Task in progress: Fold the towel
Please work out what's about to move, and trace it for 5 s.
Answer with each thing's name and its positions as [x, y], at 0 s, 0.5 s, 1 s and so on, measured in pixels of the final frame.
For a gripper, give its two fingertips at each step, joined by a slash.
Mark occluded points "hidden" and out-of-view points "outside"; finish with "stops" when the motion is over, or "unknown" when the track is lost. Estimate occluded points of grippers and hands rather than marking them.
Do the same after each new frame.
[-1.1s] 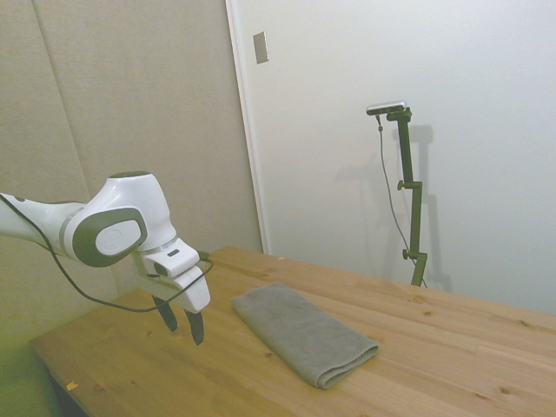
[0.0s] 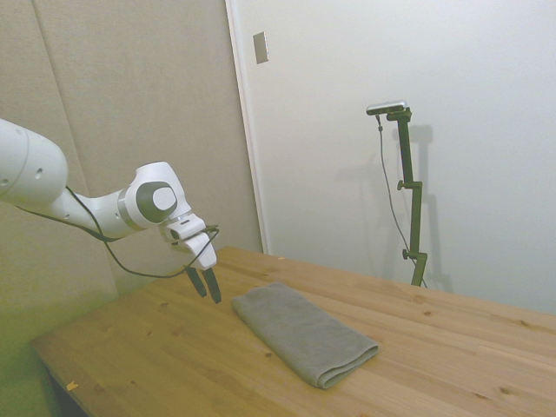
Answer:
gripper: [218, 300]/[205, 295] [242, 287]/[232, 286] [253, 284]/[243, 283] [260, 289]/[251, 288] [262, 293]/[253, 292] [264, 297]/[254, 298] [270, 298]/[259, 301] [269, 301]/[260, 303] [266, 302]/[263, 302] [263, 286]/[262, 286] [266, 282]/[266, 282]

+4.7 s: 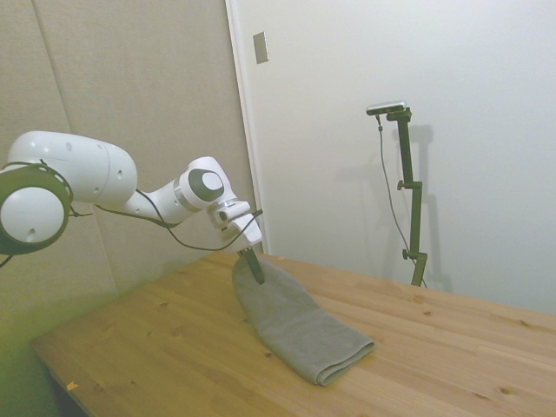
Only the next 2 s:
gray towel: [296, 322] [300, 324] [308, 327] [316, 336] [324, 345]
gripper: [261, 280]/[261, 280] [271, 287]/[271, 287] [291, 295]/[291, 295] [307, 313]/[306, 312] [317, 318]/[313, 315]

